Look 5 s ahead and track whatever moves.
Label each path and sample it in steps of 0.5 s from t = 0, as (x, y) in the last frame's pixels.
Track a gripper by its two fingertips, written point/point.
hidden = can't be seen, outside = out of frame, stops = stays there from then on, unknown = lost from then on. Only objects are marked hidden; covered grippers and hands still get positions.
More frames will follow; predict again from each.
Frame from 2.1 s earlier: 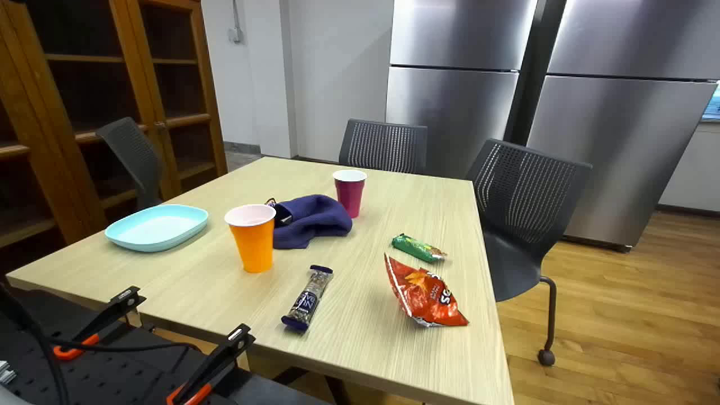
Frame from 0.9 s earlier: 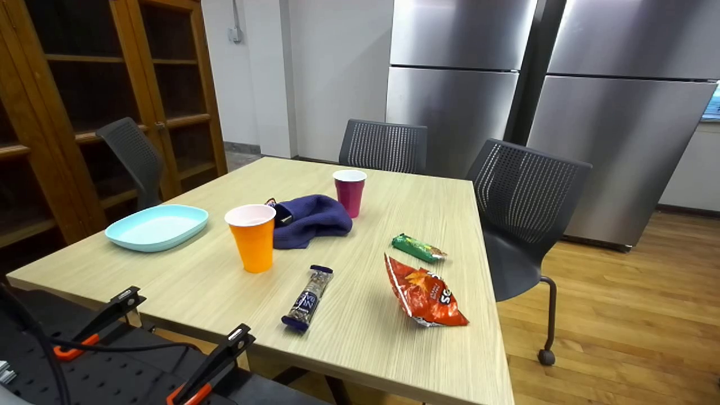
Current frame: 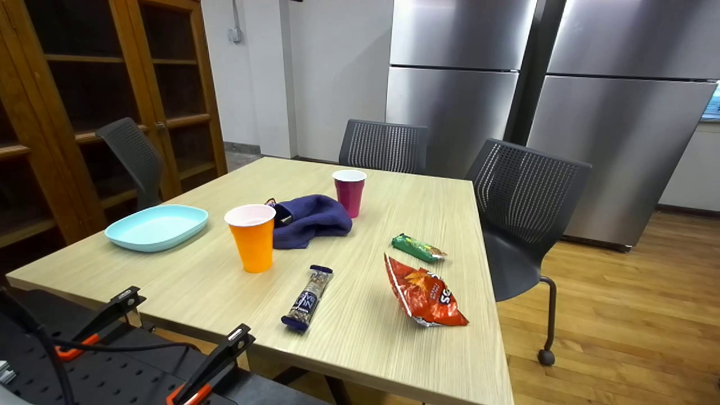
gripper: (298, 0)/outside (364, 11)/(330, 9) (367, 9)/(334, 8) (380, 47)/(363, 41) (396, 97)/(395, 91) (406, 131)/(415, 125) (414, 165)/(427, 157) (423, 205)/(439, 197) (427, 216)/(443, 207) (422, 228)/(438, 219) (419, 245)/(432, 236)

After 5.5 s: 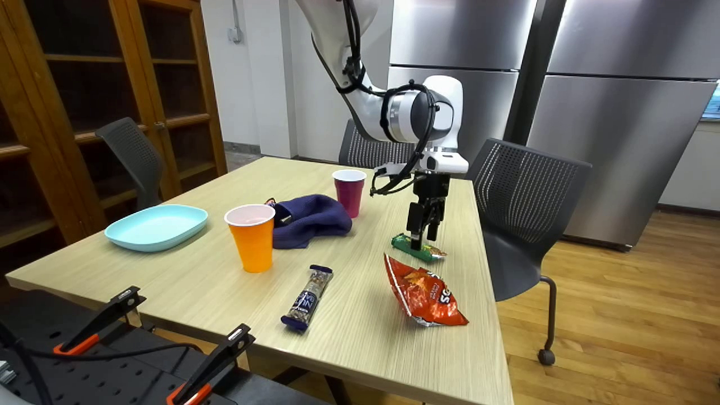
gripper: (419, 251)/(431, 242) (419, 252)/(431, 243) (422, 254)/(427, 250) (425, 250)/(428, 248) (425, 251)/(428, 249) (425, 250)/(434, 242) (422, 253)/(433, 244) (415, 260)/(427, 250) (413, 263)/(426, 252) stops

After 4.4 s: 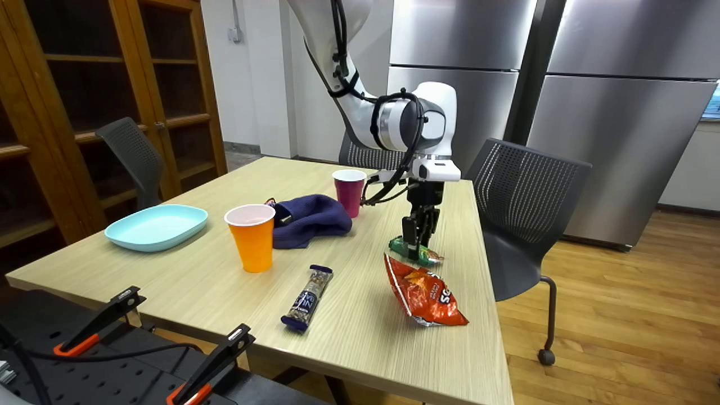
green snack bar: (415, 252) (415, 251) (411, 228) (392, 212) (370, 202) (345, 196) (320, 190) (295, 185) (270, 193) (248, 200) (234, 206)
gripper: (415, 261)/(423, 255) (416, 259)/(422, 255) (411, 236)/(417, 231) (394, 220)/(399, 215) (373, 210)/(378, 204) (347, 195)/(352, 190) (321, 188)/(324, 182) (301, 191)/(302, 186) (277, 197)/(278, 193) (254, 203)/(255, 199) (240, 209)/(240, 206)

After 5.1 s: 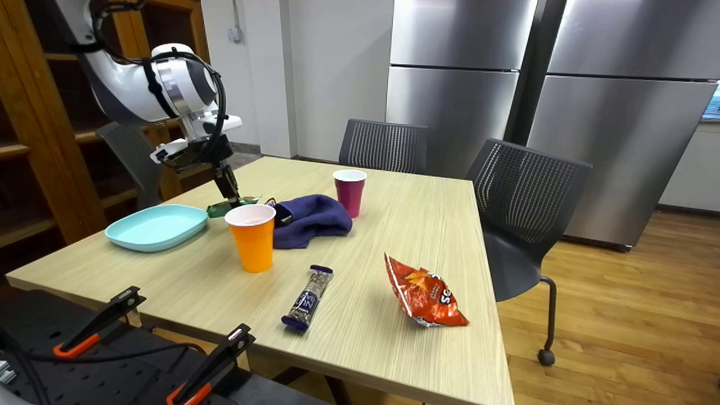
green snack bar: (232, 207) (218, 207) (205, 208) (189, 210) (172, 216) (161, 223) (162, 231) stops
gripper: (239, 210)/(239, 206) (228, 210)/(227, 206) (214, 210)/(212, 207) (200, 210)/(197, 207) (182, 215)/(177, 213) (170, 220)/(164, 220) (170, 220)/(157, 219) (181, 209)/(167, 207) (206, 199)/(195, 195) stops

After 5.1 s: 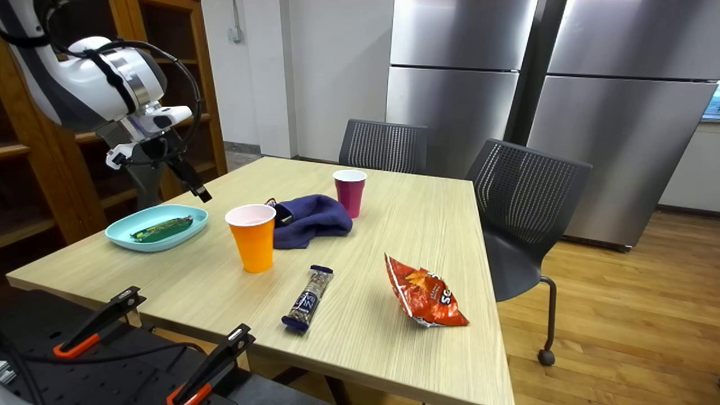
dark brown candy bar: (257, 211) (257, 211) (257, 211) (257, 211) (257, 211) (257, 211) (257, 211) (257, 211) (257, 210) (249, 199) (231, 184)
gripper: (209, 199)/(198, 195) (243, 192)/(233, 185) (258, 189)/(244, 183) (258, 193)/(241, 187) (264, 203)/(246, 195) (268, 208)/(250, 200) (269, 215)/(251, 207) (267, 216)/(257, 211) (263, 214)/(260, 213) (257, 203)/(254, 202) (239, 187)/(237, 186)

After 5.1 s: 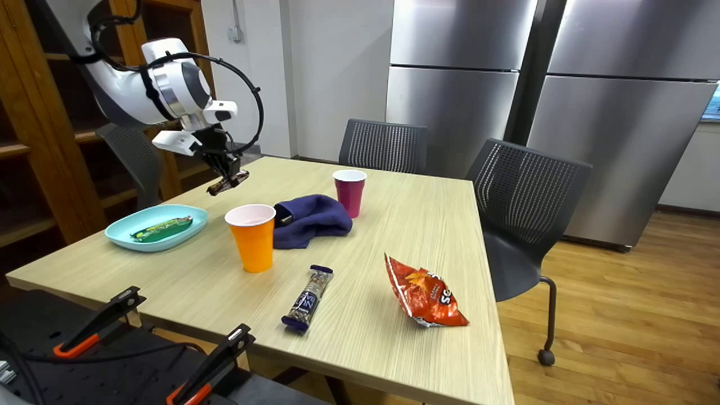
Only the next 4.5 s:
dark brown candy bar: (228, 182) (200, 183) (178, 189) (158, 197) (152, 208) (150, 220) stops
gripper: (236, 186)/(233, 185) (209, 186)/(205, 185) (185, 194)/(181, 193) (164, 201)/(161, 200) (161, 209)/(158, 209) (157, 217)/(151, 216) (175, 202)/(154, 198) (195, 174)/(170, 170) (218, 150)/(192, 148) (224, 148)/(198, 146)

